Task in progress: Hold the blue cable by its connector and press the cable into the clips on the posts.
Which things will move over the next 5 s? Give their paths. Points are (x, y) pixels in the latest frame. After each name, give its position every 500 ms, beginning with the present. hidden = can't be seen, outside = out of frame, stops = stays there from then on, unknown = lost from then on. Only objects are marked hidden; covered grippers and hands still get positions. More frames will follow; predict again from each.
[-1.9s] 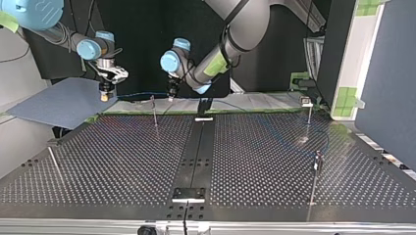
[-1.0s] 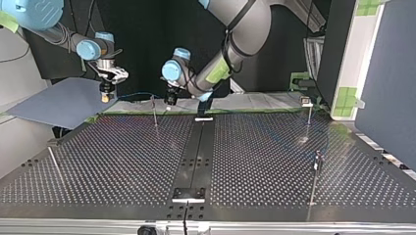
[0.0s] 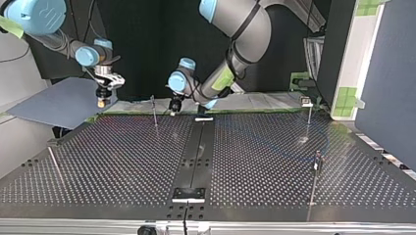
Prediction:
blue cable: (250, 132) (250, 135) (250, 135) (250, 134) (250, 131) (250, 122) (250, 117) stops
robot's left gripper: (174, 115) (176, 115) (177, 116) (176, 119) (179, 117) (164, 107) (157, 97) (155, 95) (155, 93) (156, 92) (150, 93)
robot's right gripper: (105, 103) (104, 108) (108, 108) (108, 114) (110, 115) (112, 115) stops

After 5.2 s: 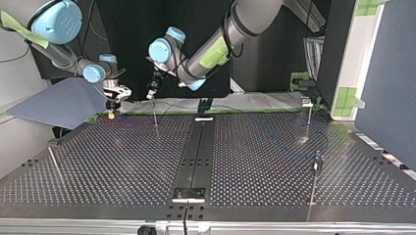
robot's left gripper: (151, 94) (156, 94) (159, 89) (165, 83) (172, 77) (183, 75) (195, 69) (204, 56) (209, 53) stops

